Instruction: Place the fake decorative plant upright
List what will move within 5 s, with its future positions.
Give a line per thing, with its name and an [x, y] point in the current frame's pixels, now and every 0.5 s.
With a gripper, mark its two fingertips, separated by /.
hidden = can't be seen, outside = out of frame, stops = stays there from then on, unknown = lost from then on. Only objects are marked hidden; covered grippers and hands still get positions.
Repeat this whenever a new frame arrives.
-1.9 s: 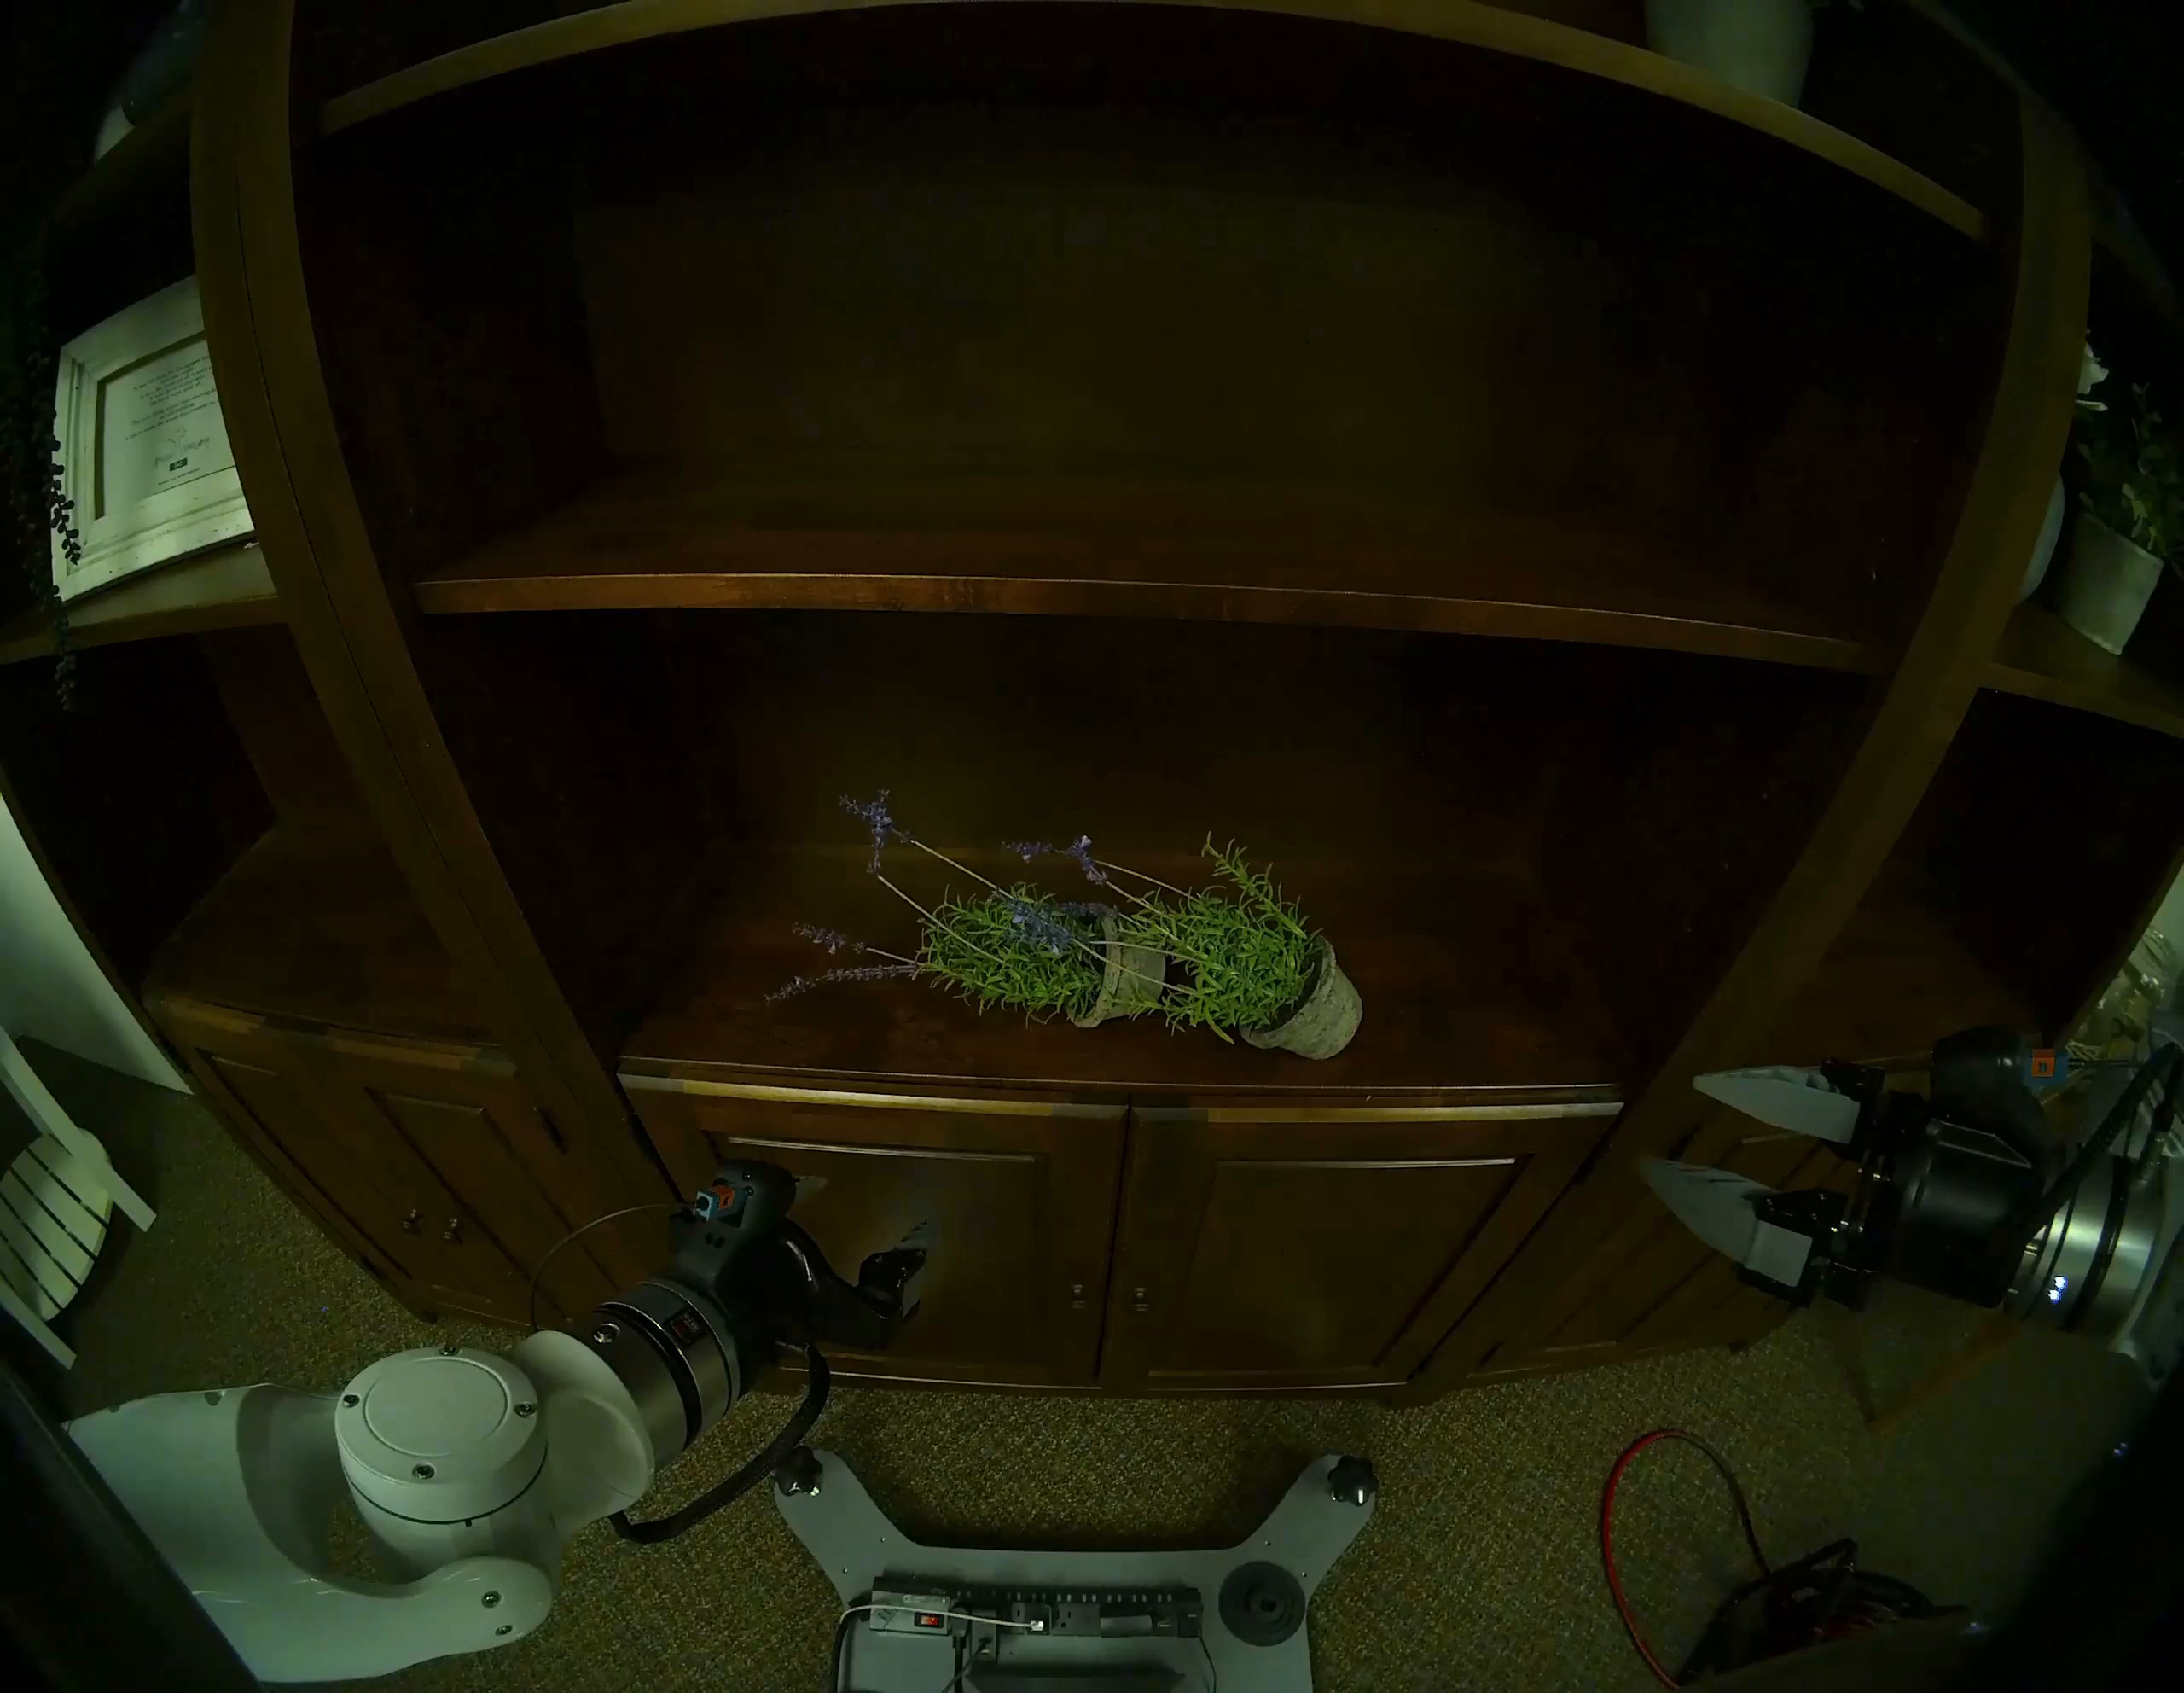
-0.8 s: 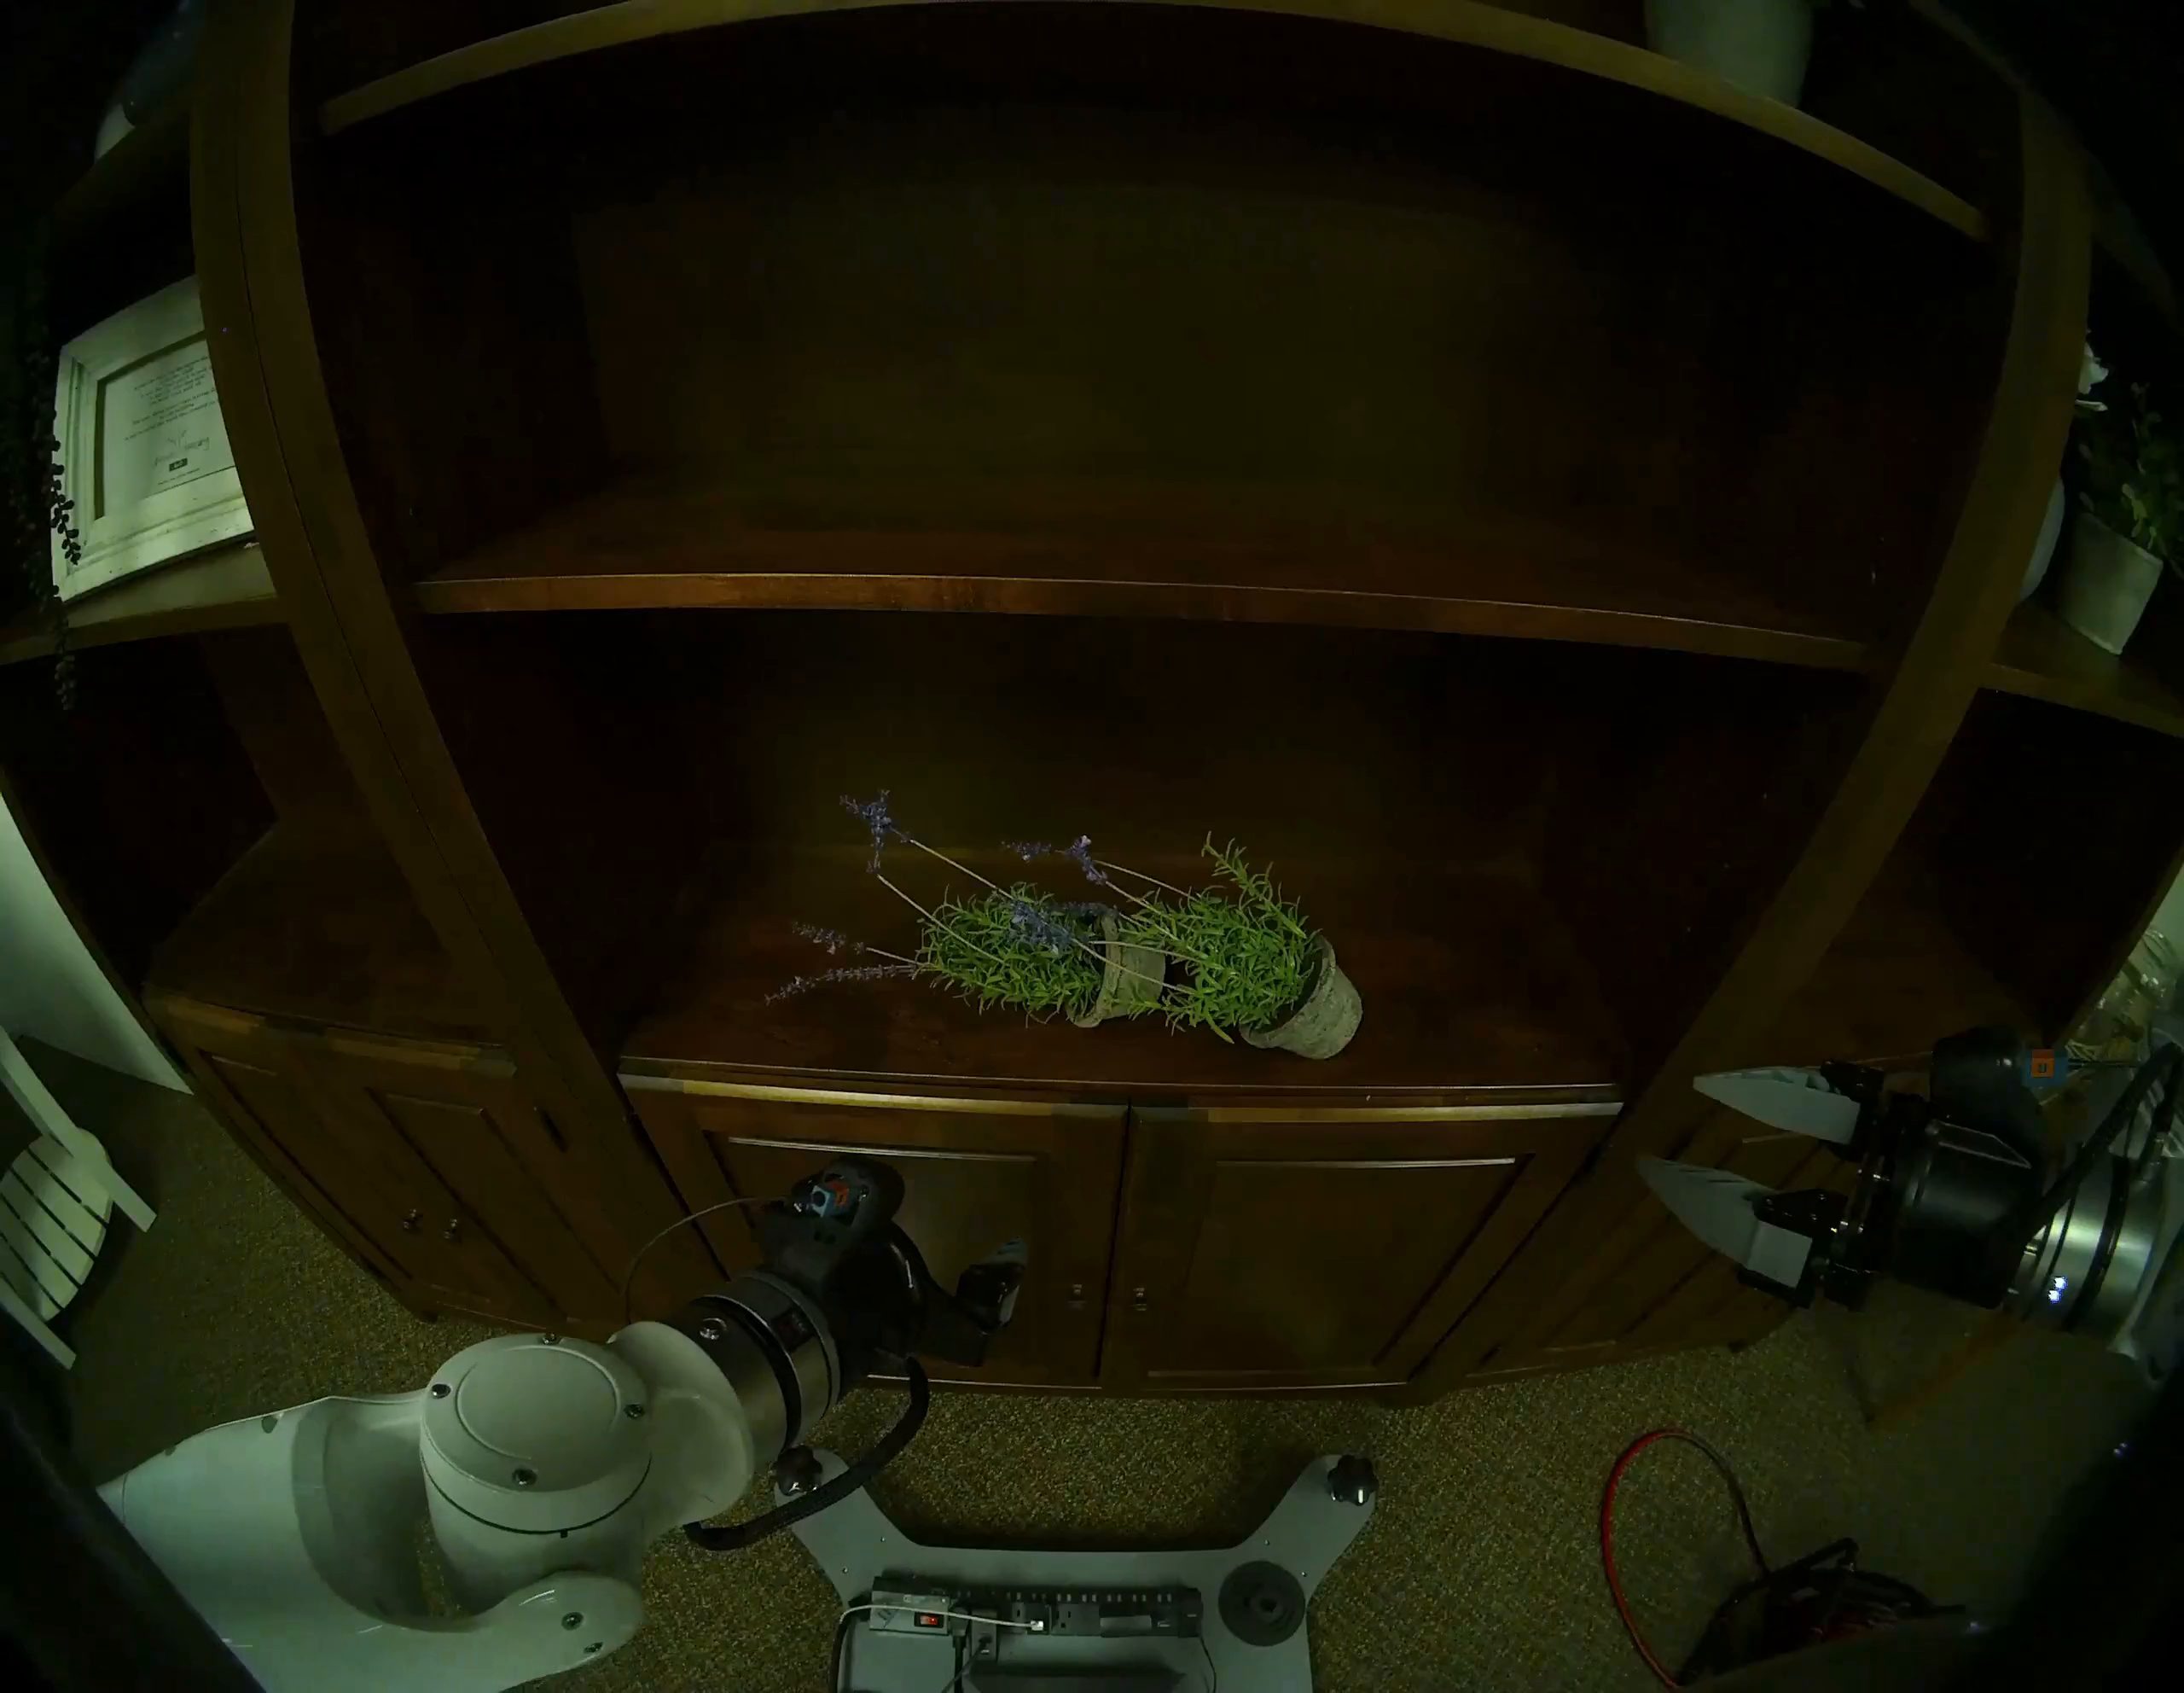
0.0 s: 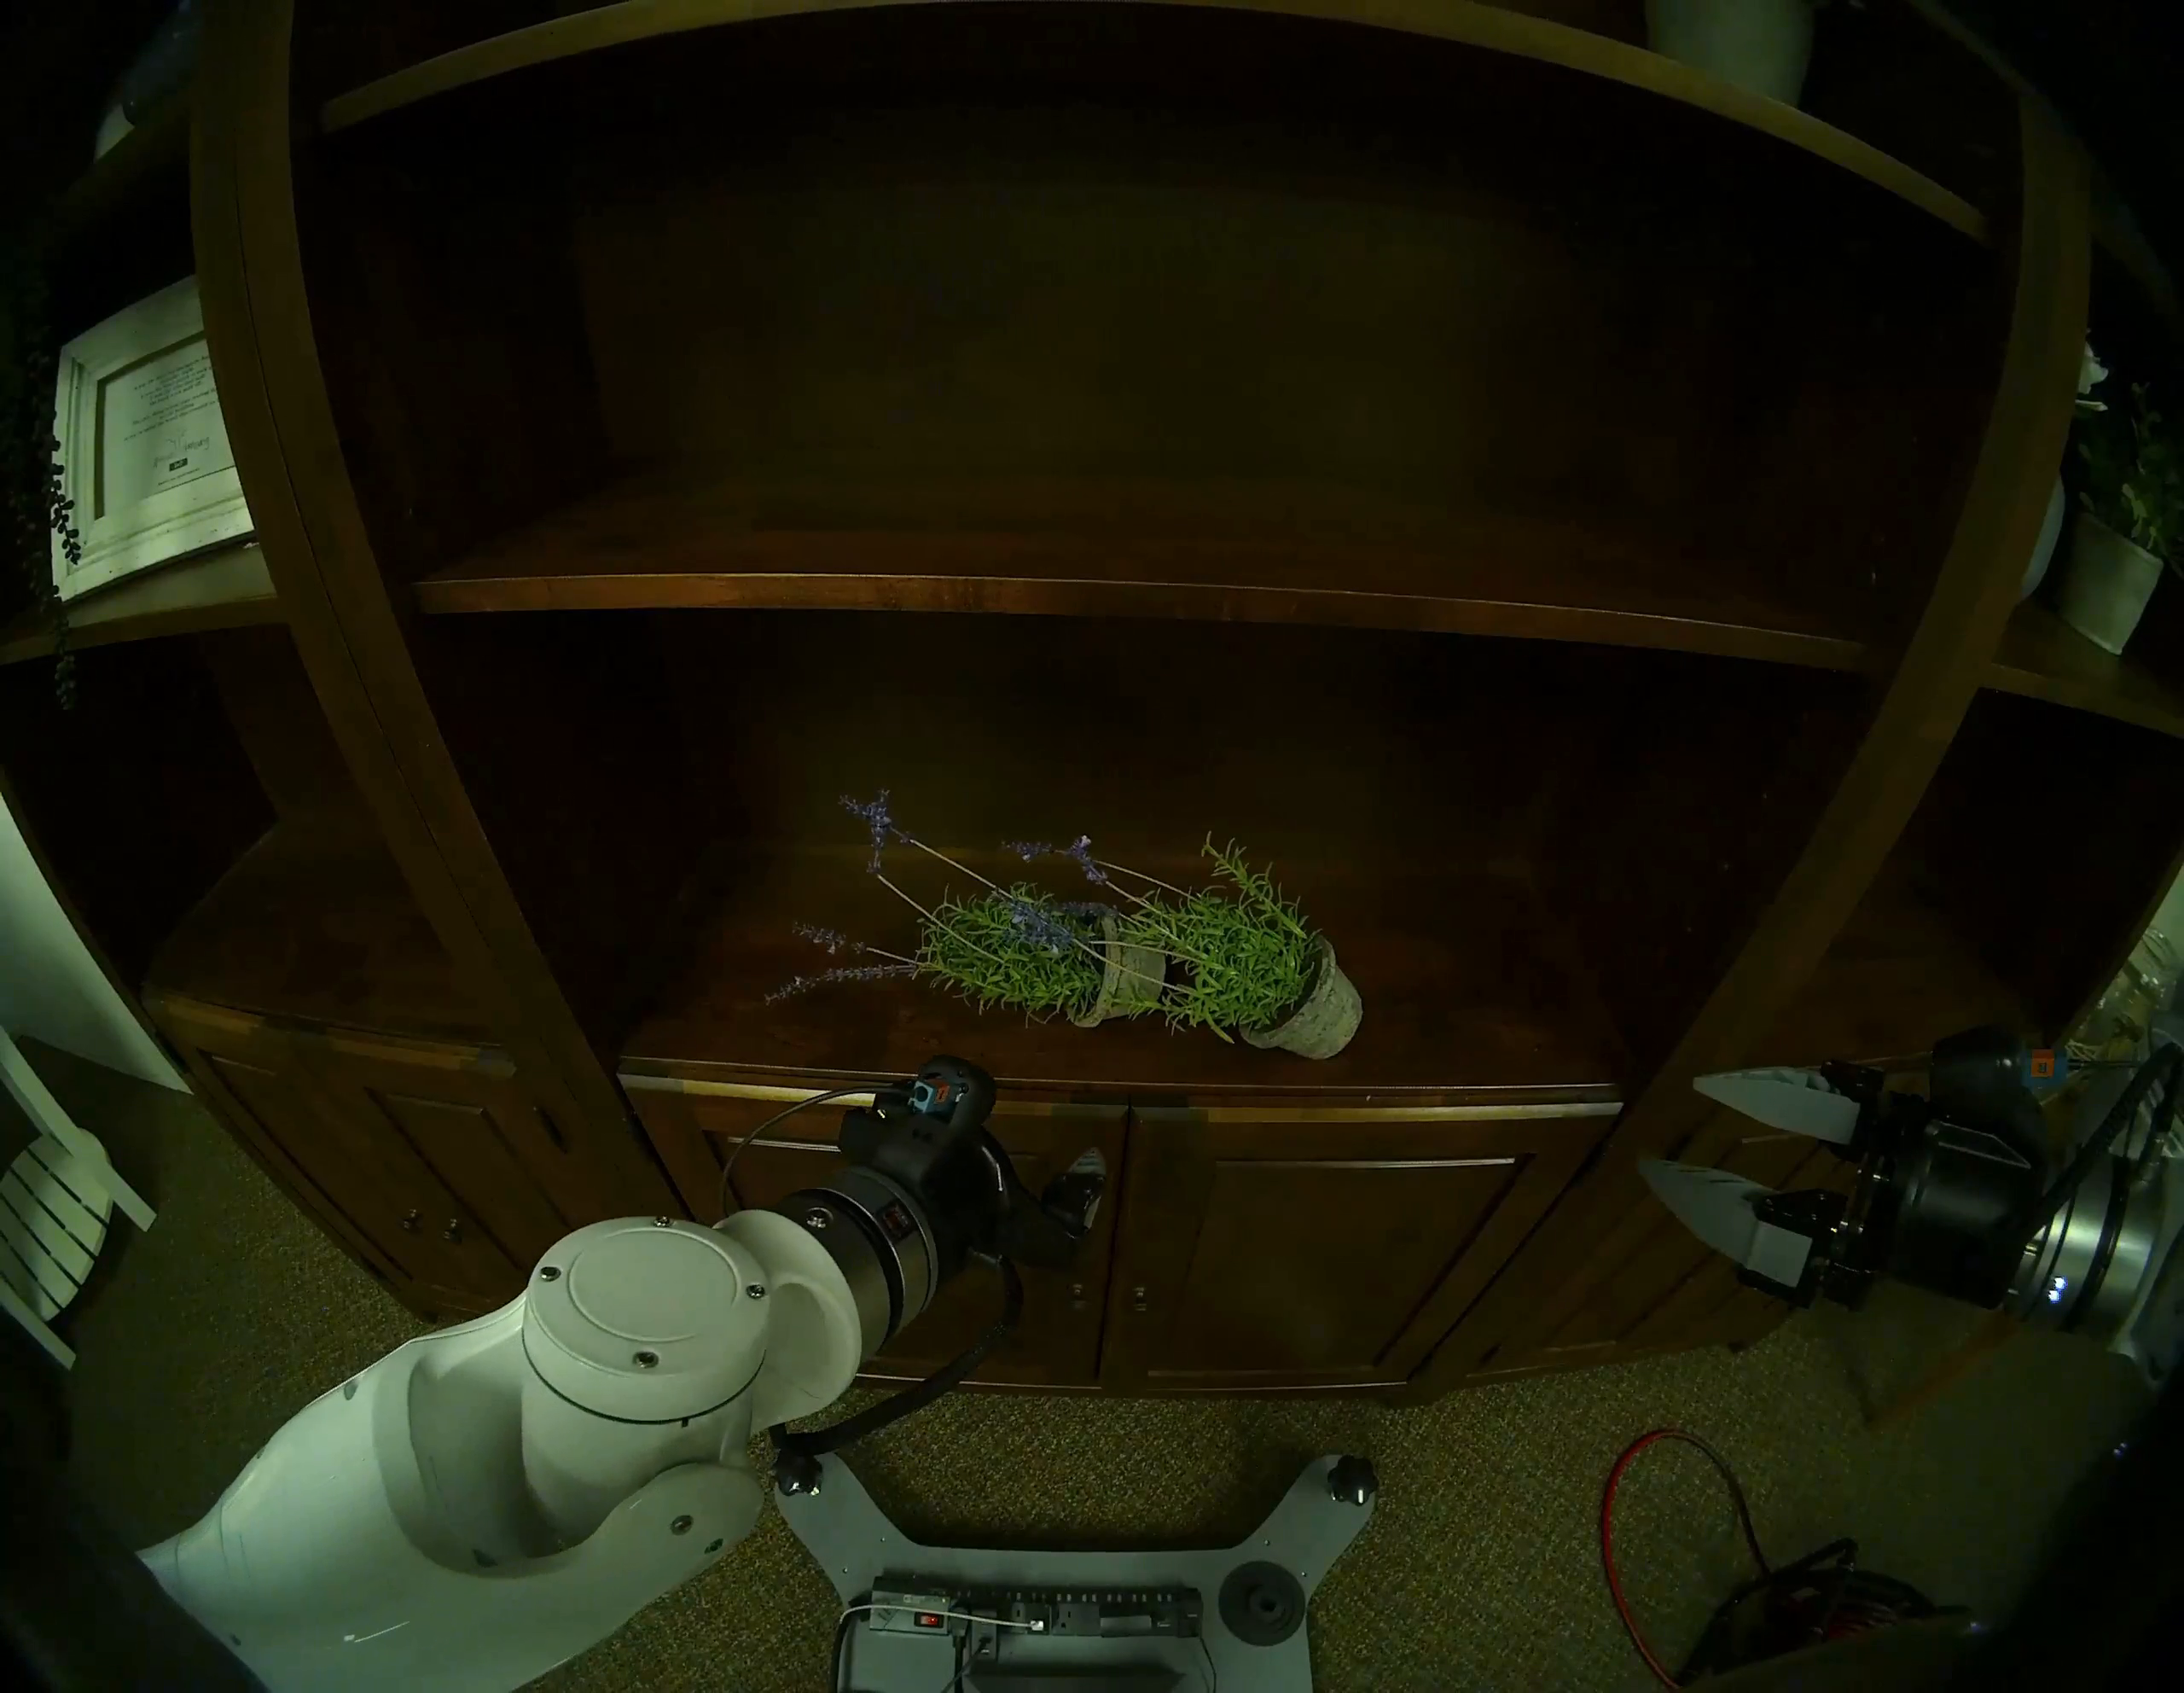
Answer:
robot's left gripper: [963, 1110]/[1071, 1167] [968, 1107]/[1070, 1157] [991, 1068]/[1091, 1112] stops
robot's right gripper: [1774, 1111]/[1731, 1190] [1774, 1111]/[1731, 1190] [1774, 1111]/[1731, 1190] [1774, 1112]/[1731, 1190] [1774, 1112]/[1731, 1190] [1774, 1112]/[1732, 1190] [1774, 1112]/[1732, 1190] [1767, 1109]/[1722, 1185] [1723, 1110]/[1663, 1166] [1643, 1078]/[1573, 1127] [1561, 1037]/[1480, 1073]

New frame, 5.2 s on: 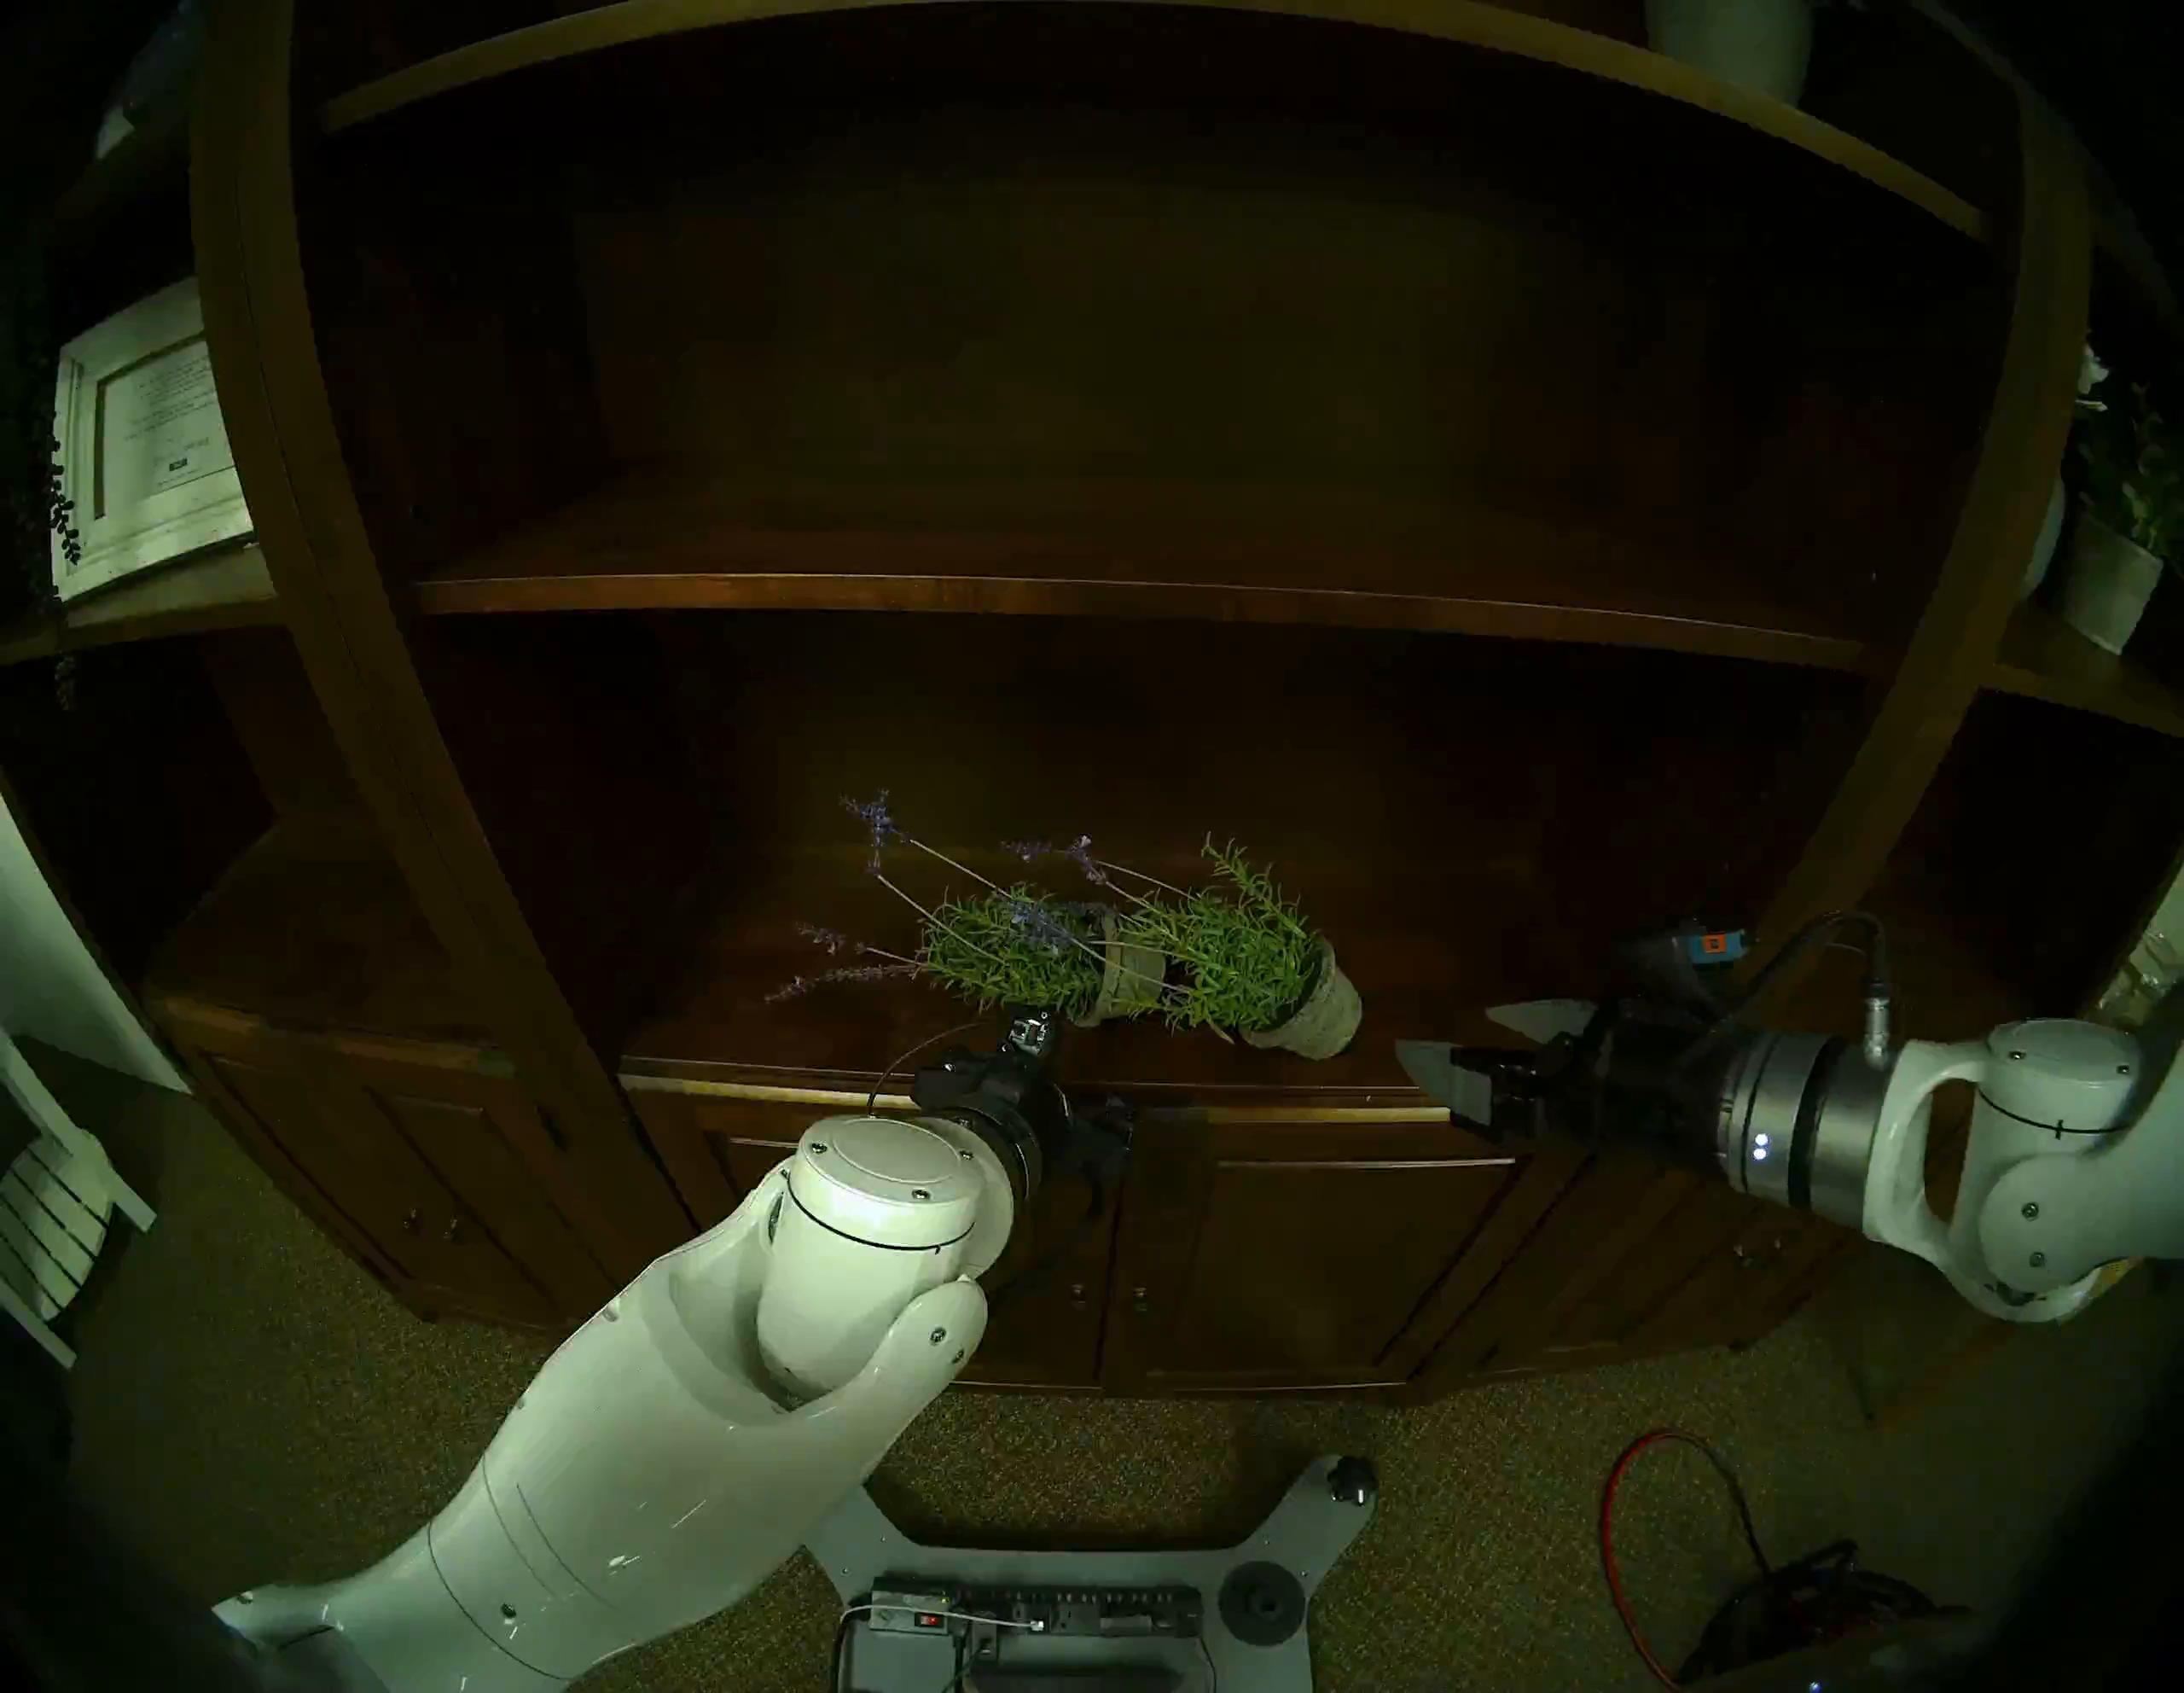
artificial lavender plant in gray pot: [1235, 956] [1235, 956] [1235, 956] [1235, 956] [1235, 956] [1235, 956] [1231, 954] [1231, 936] [1234, 929] [1241, 905] [1252, 883]
robot's right gripper: [1530, 1028]/[1445, 1059] [1474, 1013]/[1382, 1032] [1454, 990]/[1361, 1003] [1454, 995]/[1364, 1007] [1447, 985]/[1360, 1001] [1423, 975]/[1338, 993] [1385, 953]/[1301, 969] [1391, 923]/[1303, 922] [1415, 945]/[1322, 942] [1431, 935]/[1336, 932] [1422, 925]/[1327, 924]

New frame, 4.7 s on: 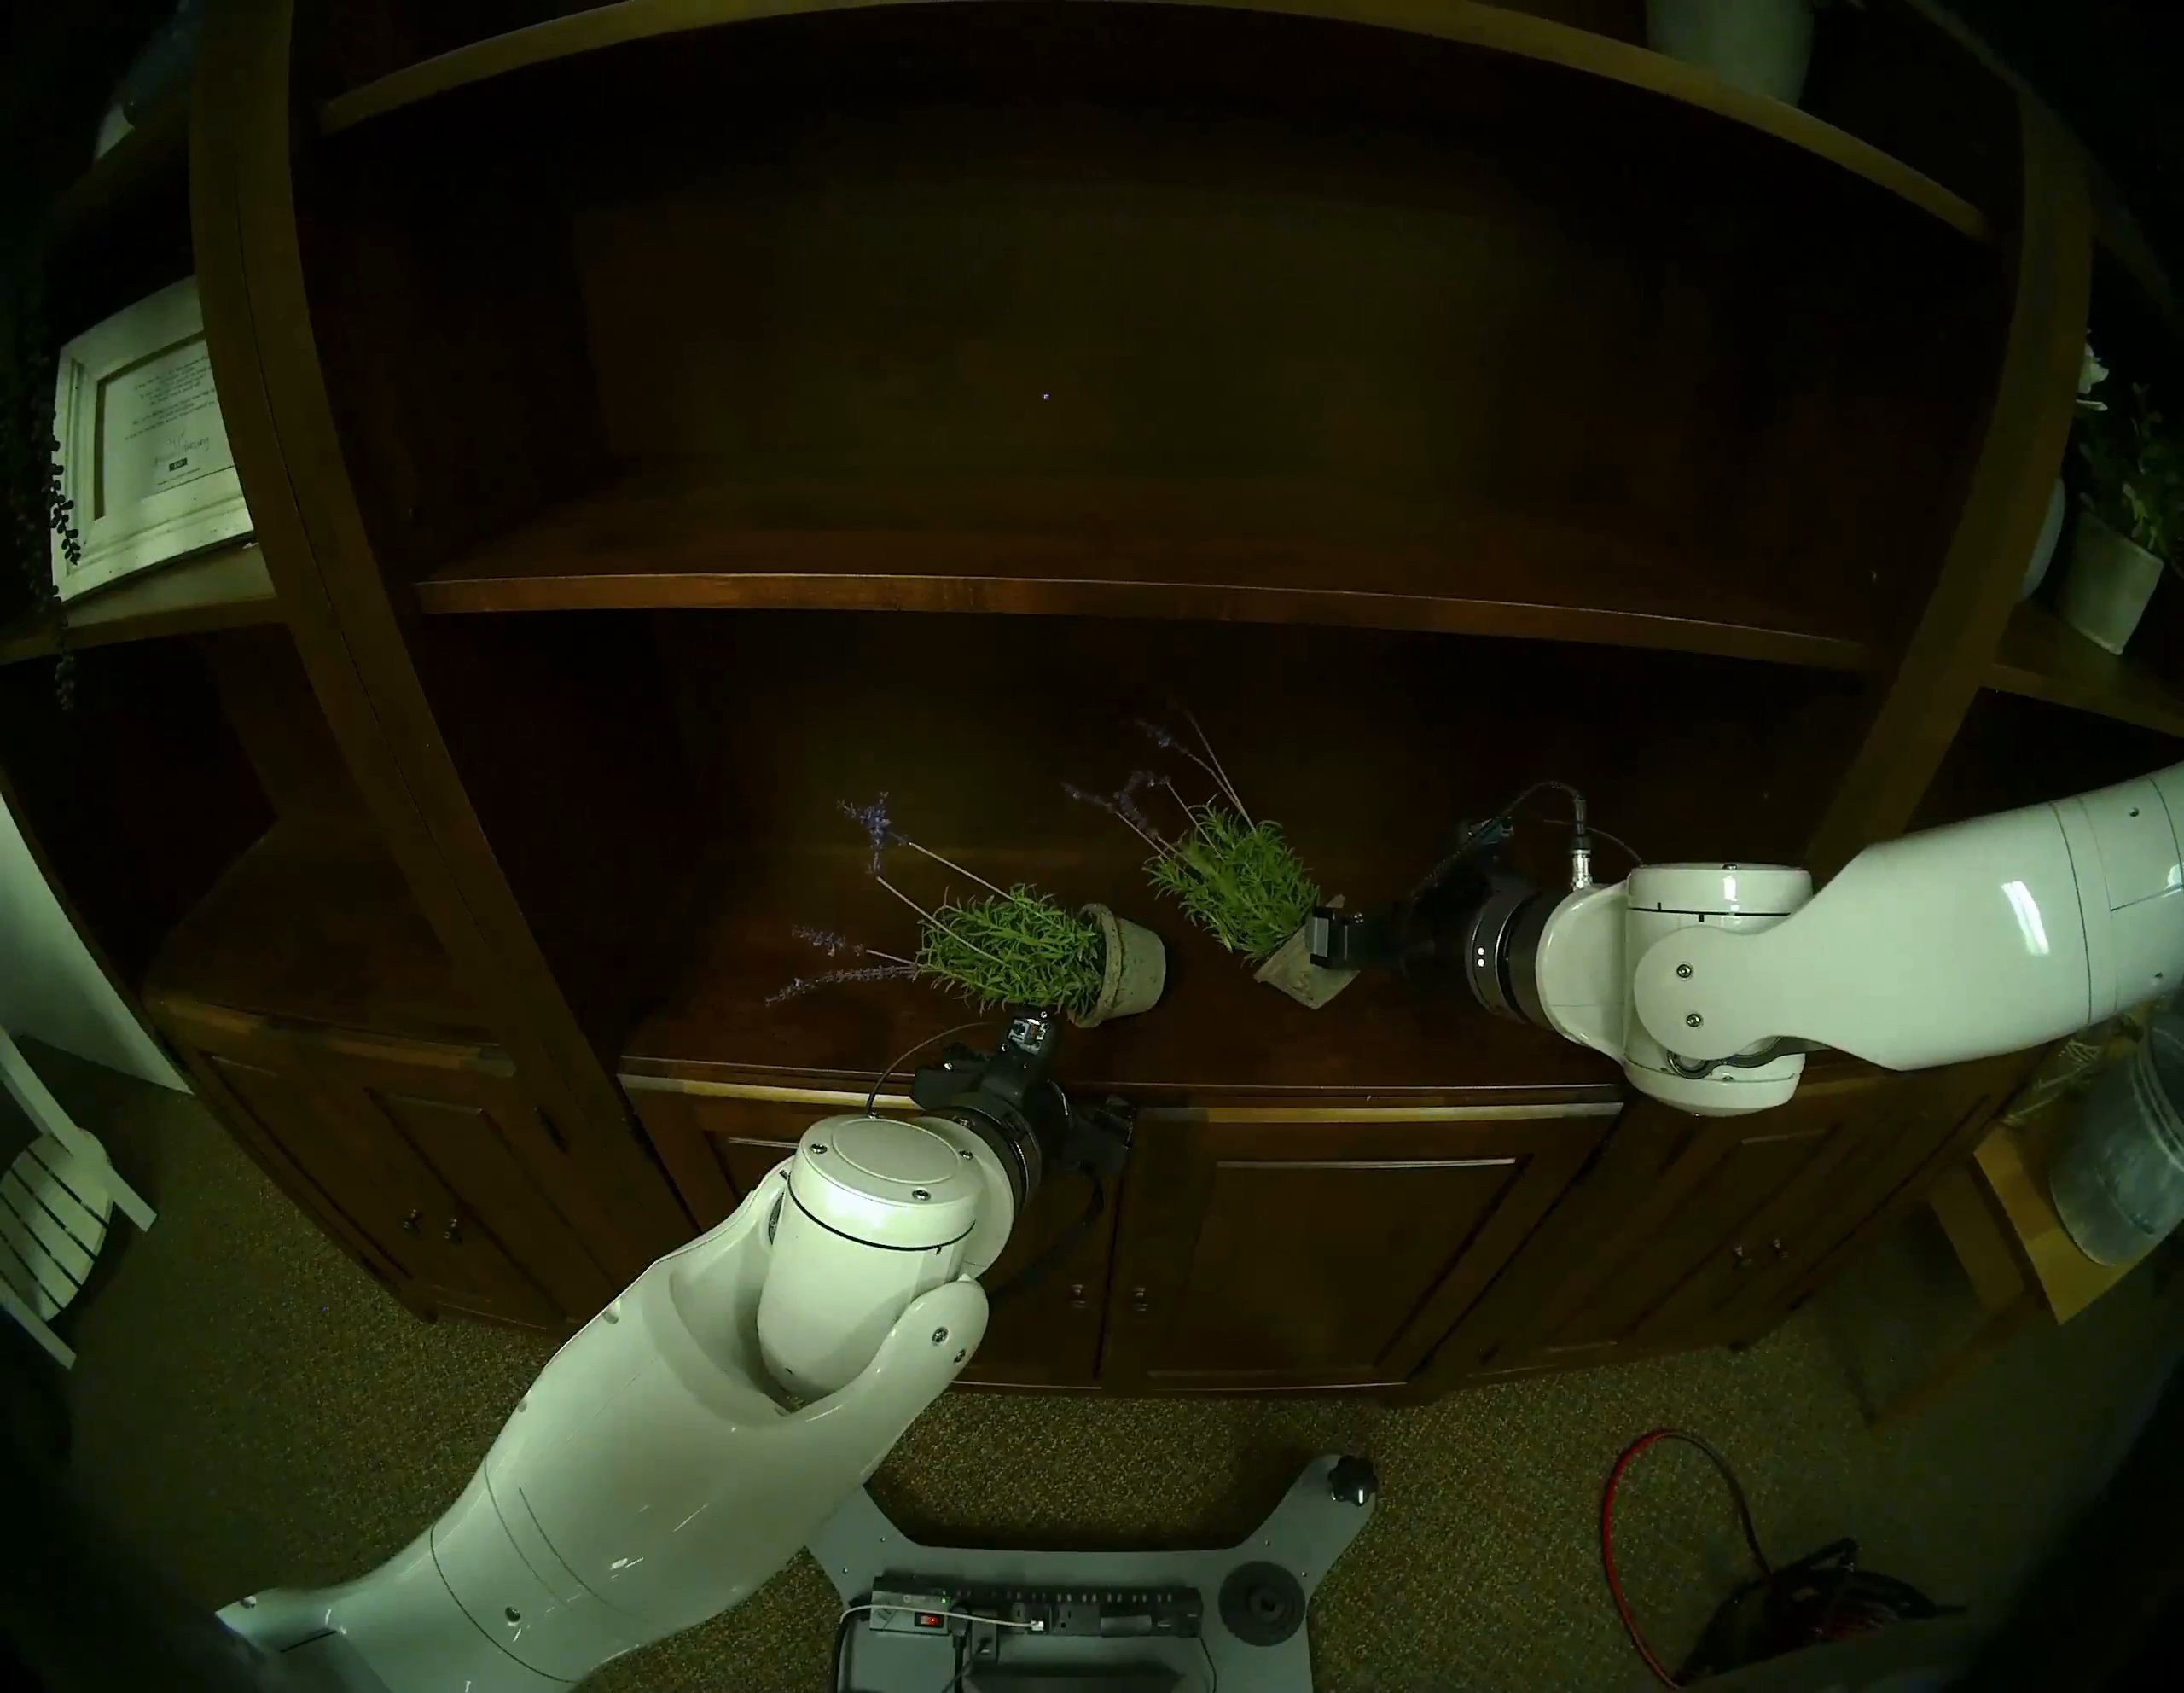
artificial lavender plant in gray pot: [1246, 887] [1256, 881] [1247, 890] [1237, 899] [1231, 905] [1230, 903] [1239, 898] [1263, 905] [1293, 900] [1334, 894] [1358, 903]
robot's right gripper: [1431, 935]/[1335, 933] [1410, 921]/[1314, 921] [1405, 929]/[1307, 926] [1406, 940]/[1308, 937] [1400, 951]/[1301, 950] [1407, 937]/[1306, 939] [1421, 929]/[1319, 933] [1454, 946]/[1352, 950] [1473, 954]/[1371, 959] [1487, 968]/[1384, 971] [1495, 983]/[1392, 984]

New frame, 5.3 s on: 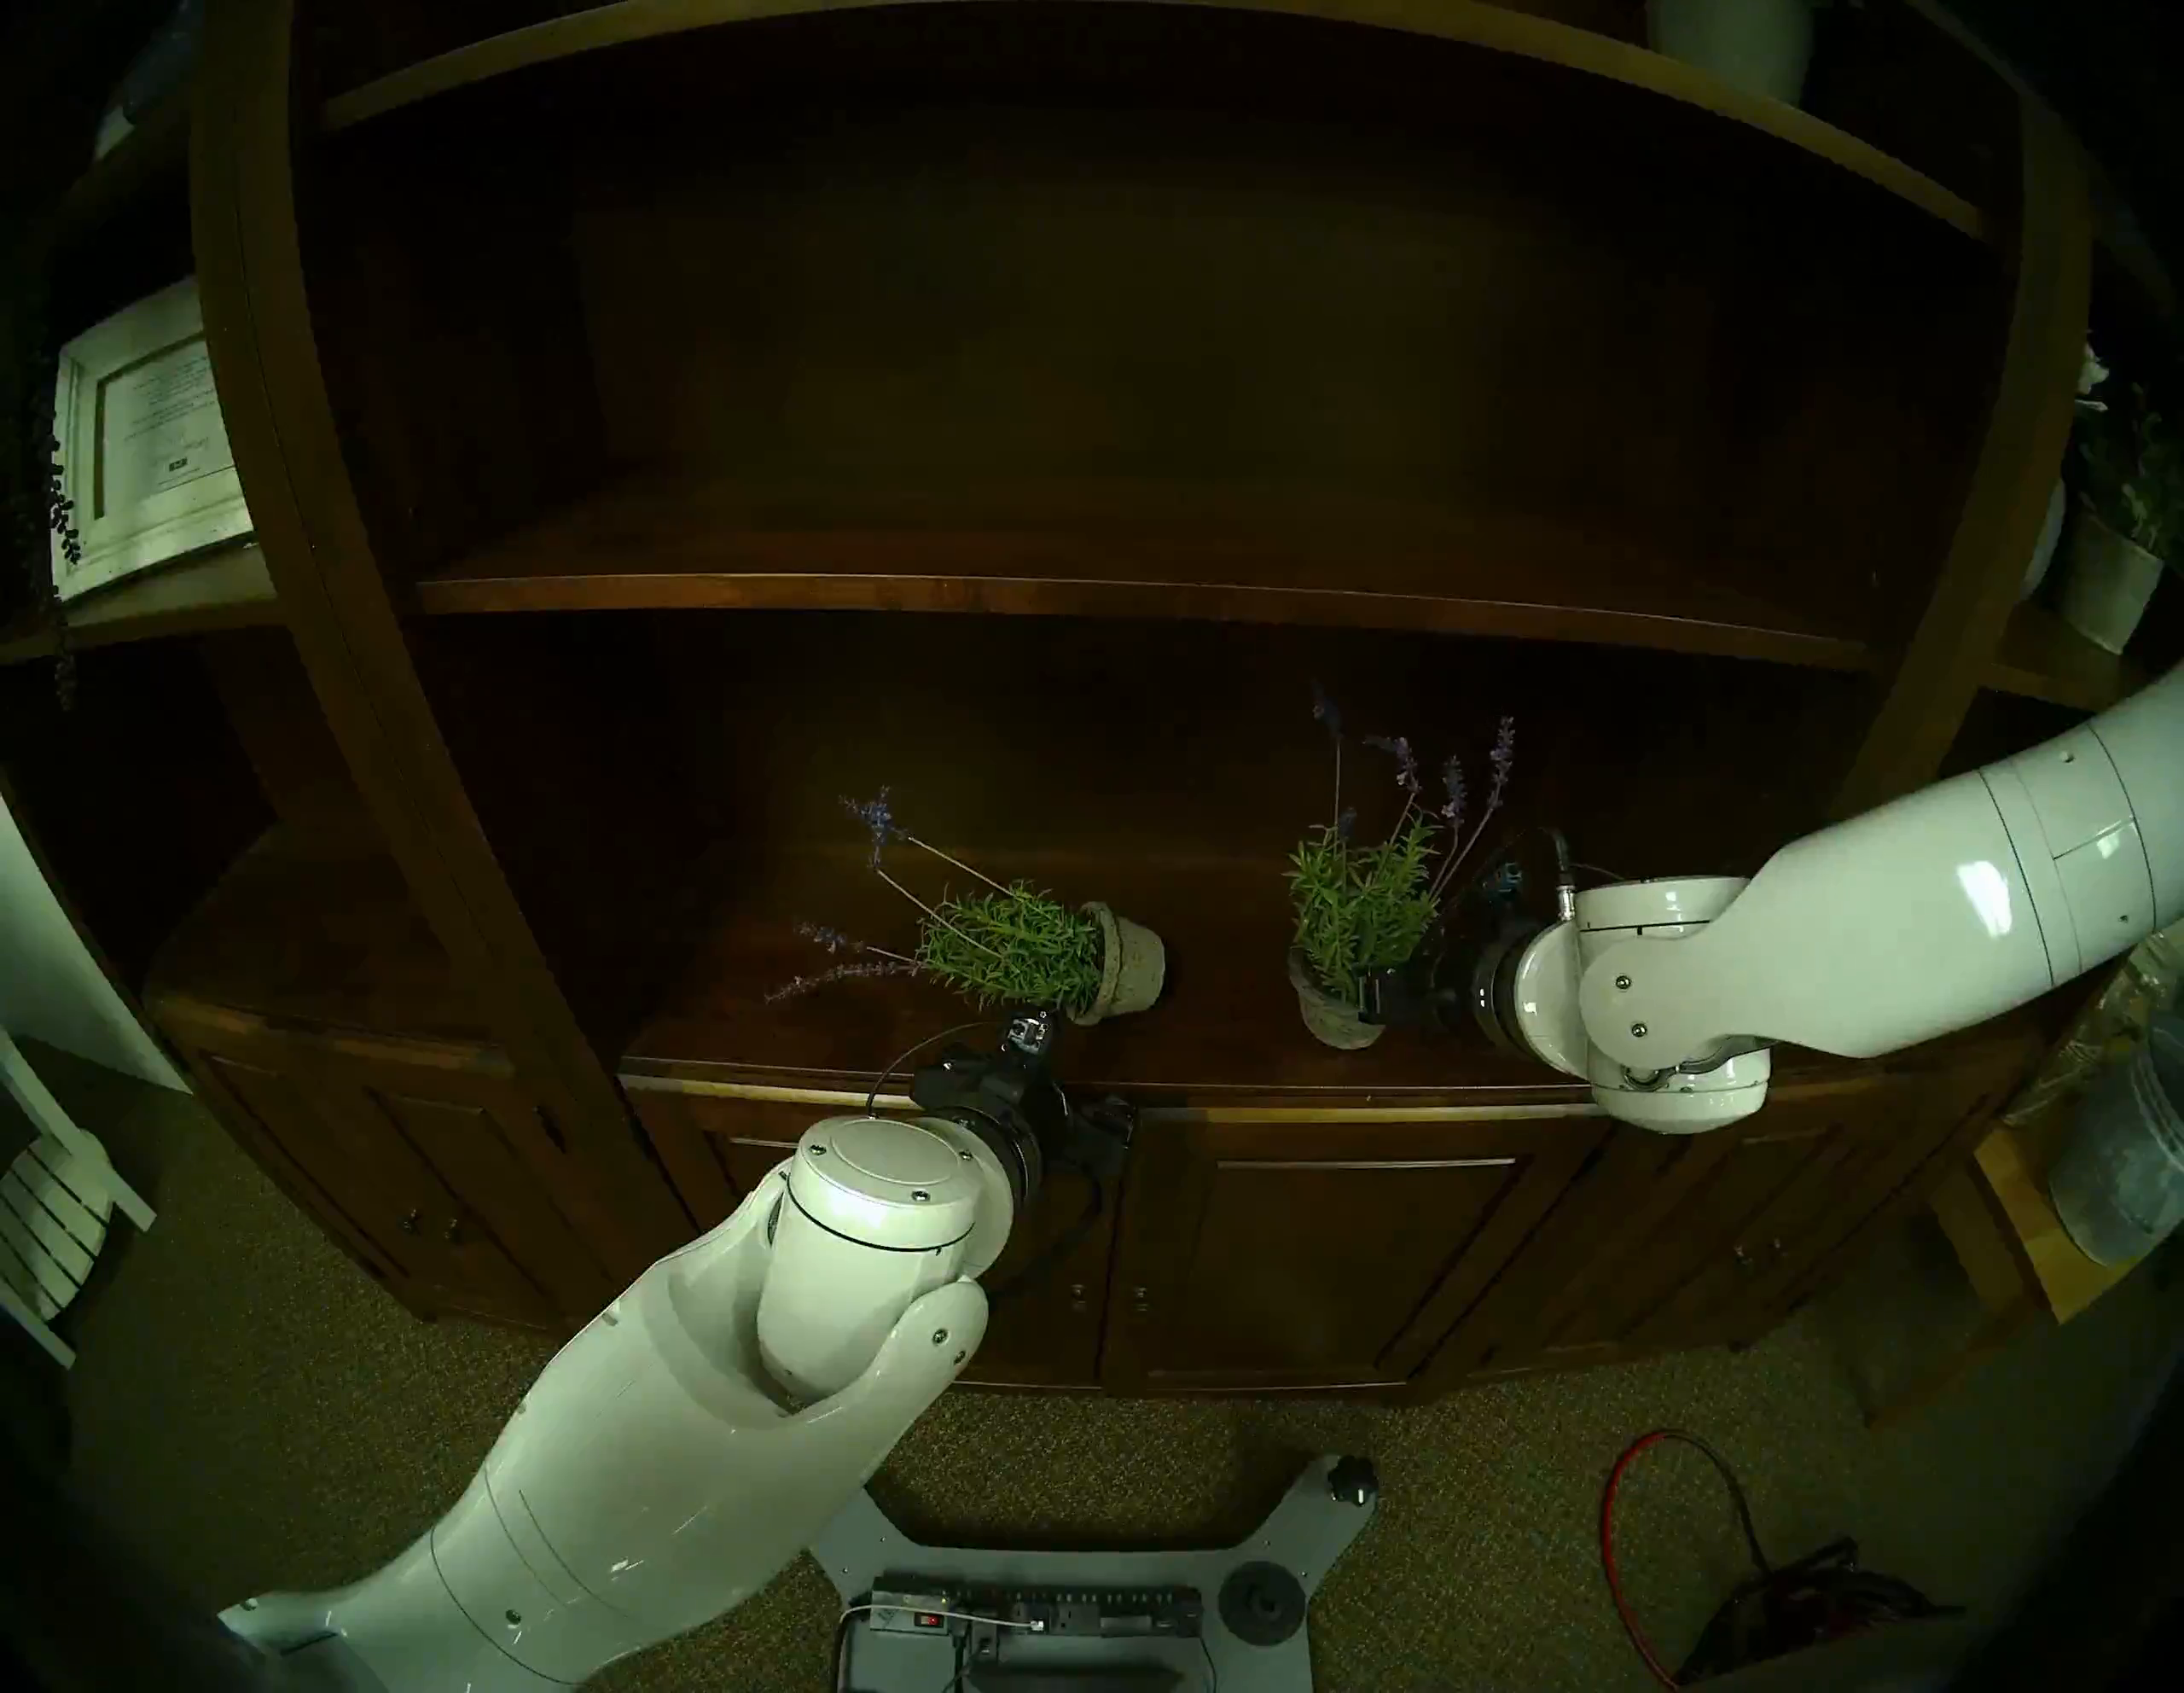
robot's right gripper: [1491, 993]/[1387, 994] [1487, 994]/[1381, 996] [1489, 1005]/[1382, 1008] [1496, 1055]/[1383, 1061] [1479, 1057]/[1363, 1066] [1513, 1070]/[1397, 1078] [1528, 1103]/[1413, 1114] [1564, 1151]/[1451, 1163] [1516, 1126]/[1409, 1144] [1438, 1092]/[1341, 1123] [1414, 1141]/[1328, 1187]

